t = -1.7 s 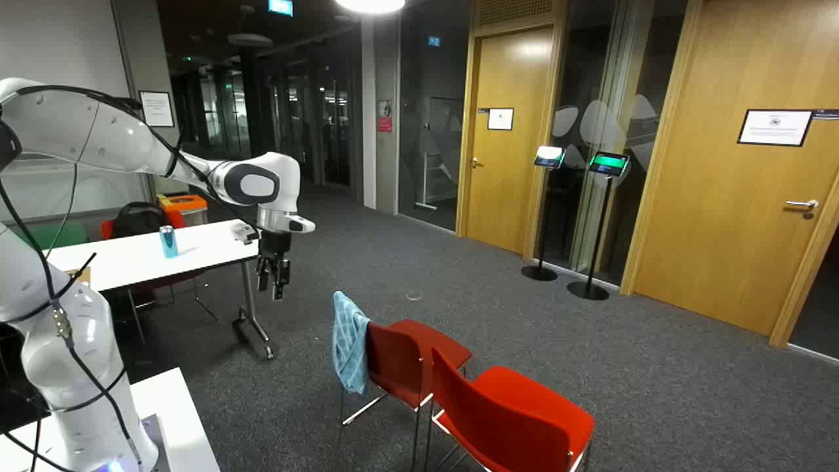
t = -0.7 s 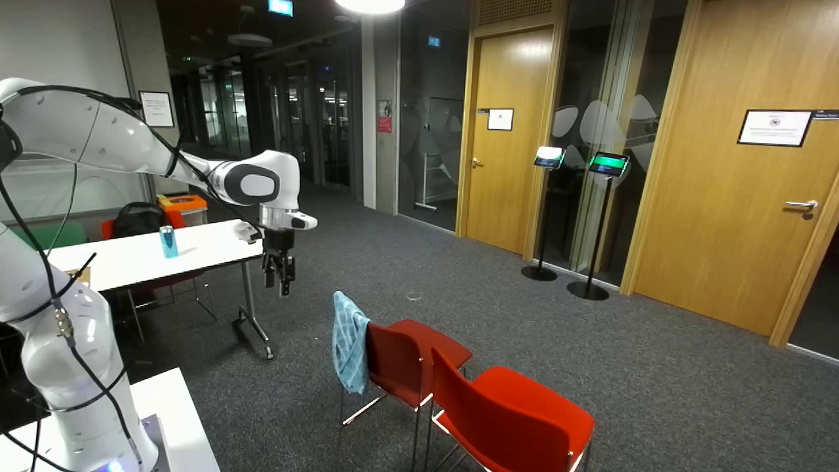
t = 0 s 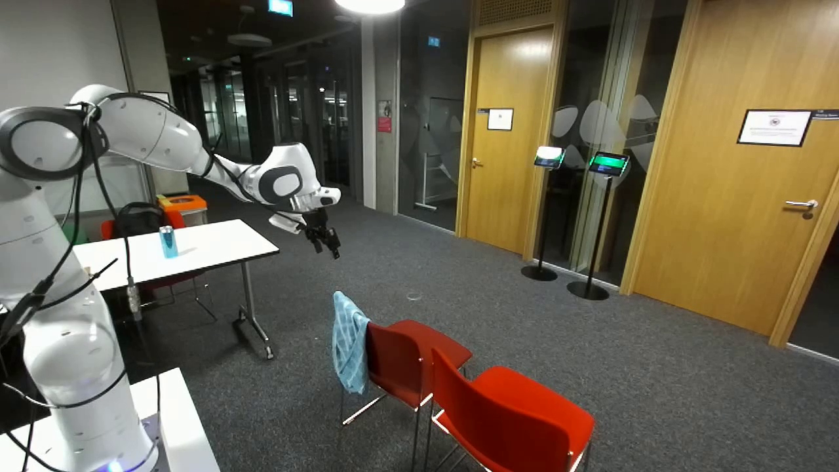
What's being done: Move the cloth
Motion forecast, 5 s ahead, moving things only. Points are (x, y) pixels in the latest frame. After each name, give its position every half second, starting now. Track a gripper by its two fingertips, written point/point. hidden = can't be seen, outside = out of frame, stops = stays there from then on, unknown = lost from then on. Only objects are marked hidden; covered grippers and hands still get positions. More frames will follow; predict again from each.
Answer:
gripper: (338, 258)/(322, 252) (361, 255)/(347, 248) (372, 267)/(358, 261) (372, 266)/(358, 260) (367, 273)/(354, 267) (364, 285)/(350, 279) (366, 299)/(352, 292) (368, 309)/(355, 302) (371, 315)/(358, 307) (374, 322)/(360, 313) (377, 320)/(363, 311)

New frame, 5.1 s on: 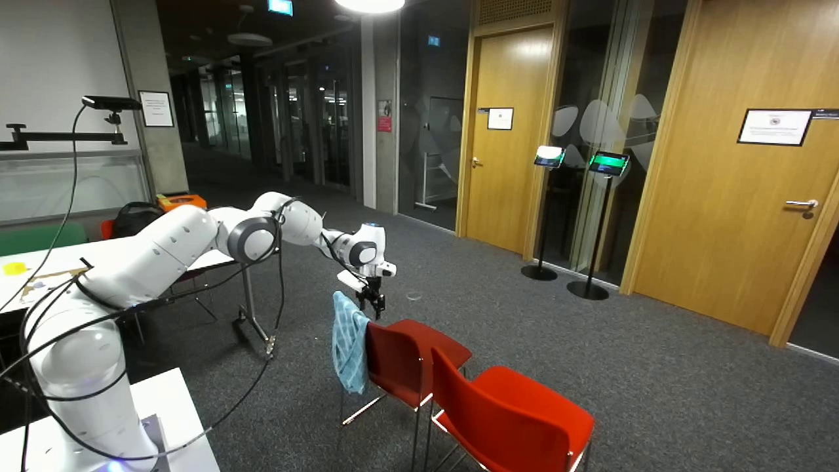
gripper: (377, 319)/(364, 310) (378, 320)/(363, 312) (378, 323)/(364, 314) (376, 323)/(367, 318) (373, 321)/(372, 320) (374, 318)/(374, 318) (381, 297)/(380, 297) (384, 285)/(384, 285) (384, 289)/(384, 289) (385, 301)/(385, 300) (386, 309)/(386, 309)

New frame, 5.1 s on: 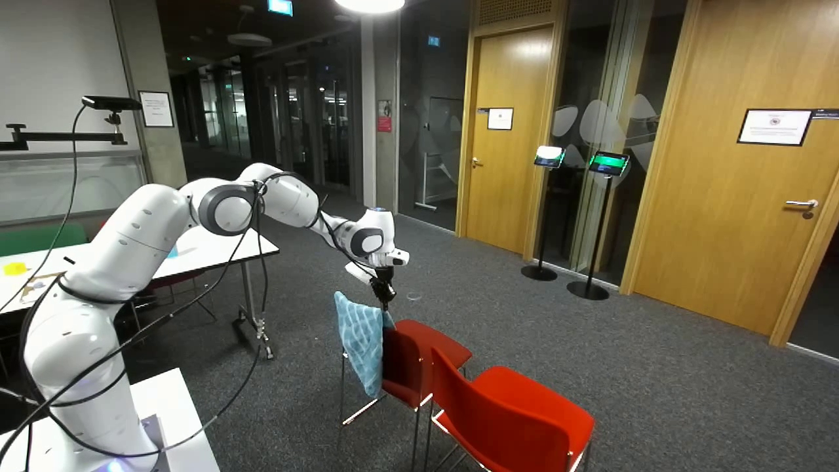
light blue cloth: (362, 341) (361, 342) (361, 344) (361, 344) (362, 346) (365, 348) (370, 355) stops
gripper: (386, 310)/(385, 310) (385, 316)/(385, 316) (385, 319)/(385, 319) (385, 320)/(385, 320) (385, 324)/(385, 324) (391, 329)/(391, 329) (395, 332)/(389, 327) (397, 332)/(385, 320) (395, 320)/(382, 309) (382, 310)/(368, 299) (370, 310)/(356, 300)

